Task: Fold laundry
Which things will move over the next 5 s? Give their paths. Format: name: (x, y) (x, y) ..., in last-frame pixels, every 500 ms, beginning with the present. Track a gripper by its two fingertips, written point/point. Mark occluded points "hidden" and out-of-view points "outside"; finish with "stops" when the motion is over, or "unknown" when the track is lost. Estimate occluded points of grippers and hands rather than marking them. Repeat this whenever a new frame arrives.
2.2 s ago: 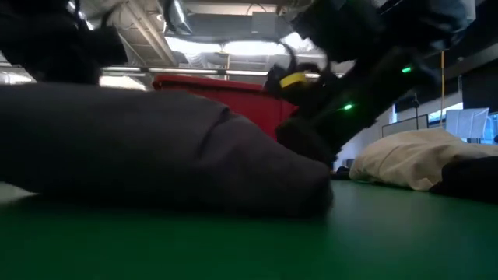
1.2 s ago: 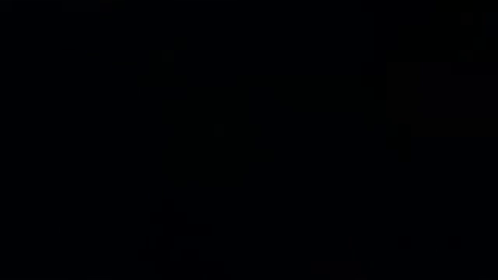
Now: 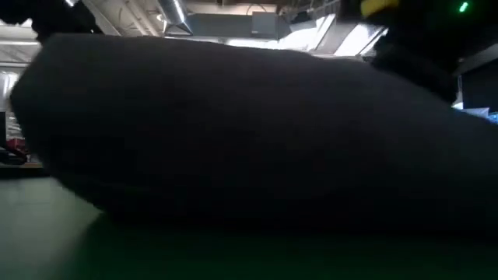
dark grey trousers: (253, 140) (270, 145) (260, 146) (223, 143) (208, 141) (199, 140) (195, 140) (195, 140) (195, 140) (196, 141) (199, 145)
left gripper: (121, 89)/(124, 101) (130, 94)/(134, 106) (130, 96)/(134, 107) (116, 93)/(120, 105) (105, 93)/(109, 105) (101, 93)/(105, 105) (101, 93)/(105, 105) (101, 93)/(105, 105) (101, 96)/(105, 107) (101, 99)/(105, 110) (96, 106)/(97, 118)
right gripper: (373, 148)/(381, 159) (373, 162)/(381, 174) (370, 170)/(378, 181) (354, 164)/(361, 175) (323, 155)/(331, 167) (300, 149)/(307, 160) (289, 147)/(297, 158) (285, 147)/(293, 159) (275, 132)/(283, 142) (262, 122)/(270, 130) (251, 126)/(259, 133)

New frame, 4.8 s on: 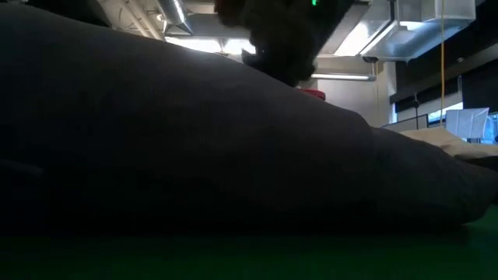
dark grey trousers: (198, 142) (200, 150) (201, 158) (204, 166) (206, 169) (206, 172) (206, 176) (206, 174) (204, 170) (203, 165) (202, 163)
left gripper: (101, 101)/(105, 113) (89, 113)/(86, 125) (77, 125)/(66, 137) (79, 135)/(53, 145) (93, 140)/(51, 148) (94, 142)/(52, 149) (95, 144)/(53, 150) (95, 144)/(53, 150) outside outside outside
right gripper: (253, 124)/(261, 132) (248, 127)/(256, 135) (244, 130)/(252, 138) (241, 112)/(248, 118) (256, 90)/(265, 94) (284, 121)/(298, 125) (292, 148)/(307, 152) (295, 131)/(309, 136) (303, 90)/(314, 95) (311, 49)/(319, 55) (333, 29)/(342, 36)

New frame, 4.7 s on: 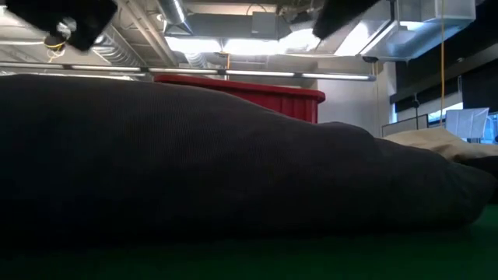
left gripper: outside outside outside outside outside outside outside outside (87, 124)/(0, 144) (93, 121)/(0, 142) (99, 118)/(0, 141)
right gripper: (314, 33)/(321, 39) (345, 27)/(355, 34) (348, 18)/(359, 25) (336, 36)/(356, 46) (381, 126)/(443, 151) (400, 144)/(470, 168) (410, 150)/(481, 177) (403, 142)/(469, 171) (397, 136)/(460, 169) (395, 142)/(463, 176) (394, 149)/(466, 184)

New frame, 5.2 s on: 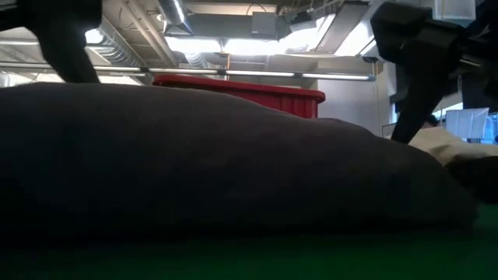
dark grey trousers: (198, 163) (194, 163) (197, 155) (213, 134) (228, 119) (241, 132) (241, 132) (215, 139) (222, 143) (238, 148) (253, 152)
left gripper: (101, 117)/(0, 140) (60, 129)/(10, 140) (35, 136)/(16, 140) outside outside outside outside outside outside outside (70, 128)/(51, 132)
right gripper: (393, 152)/(467, 187) (388, 147)/(426, 176) (385, 144)/(401, 170) outside outside outside outside (455, 167)/(471, 171) (443, 153)/(460, 158) (428, 135)/(446, 141) (412, 117)/(432, 124)

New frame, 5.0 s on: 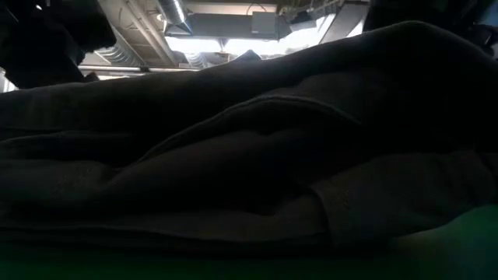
dark grey trousers: (253, 152) (253, 152) (253, 152) (253, 152) (255, 147) (260, 134) (333, 107) (381, 79) (423, 77) (434, 87) (437, 81)
left gripper: (70, 128)/(51, 132) (84, 140)/(61, 146) (98, 151)/(71, 159) (105, 139)/(87, 154) (111, 128)/(101, 146) (116, 118)/(111, 130) (208, 79)/(208, 90) (279, 48)/(279, 60) (335, 33)/(335, 45) (336, 23)/(336, 35) (317, 28)/(316, 38)
right gripper: (412, 117)/(432, 124) (412, 121)/(432, 130) (412, 124)/(431, 136) (400, 117)/(414, 134) (396, 104)/(408, 121) (404, 81)/(415, 93) outside outside outside outside outside

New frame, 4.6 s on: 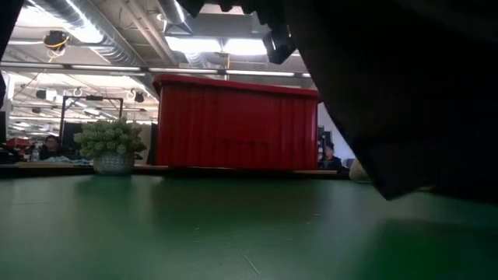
dark grey trousers: (432, 86) (438, 80) (445, 75) (451, 70) (466, 87) (481, 105) (483, 106) (482, 109) (481, 114) (486, 117) (484, 119)
left gripper: (331, 19)/(331, 31) (314, 30)/(312, 40) (298, 41)/(293, 49) (281, 52)/(275, 58) (280, 53)/(274, 59) (279, 54)/(273, 61) stops

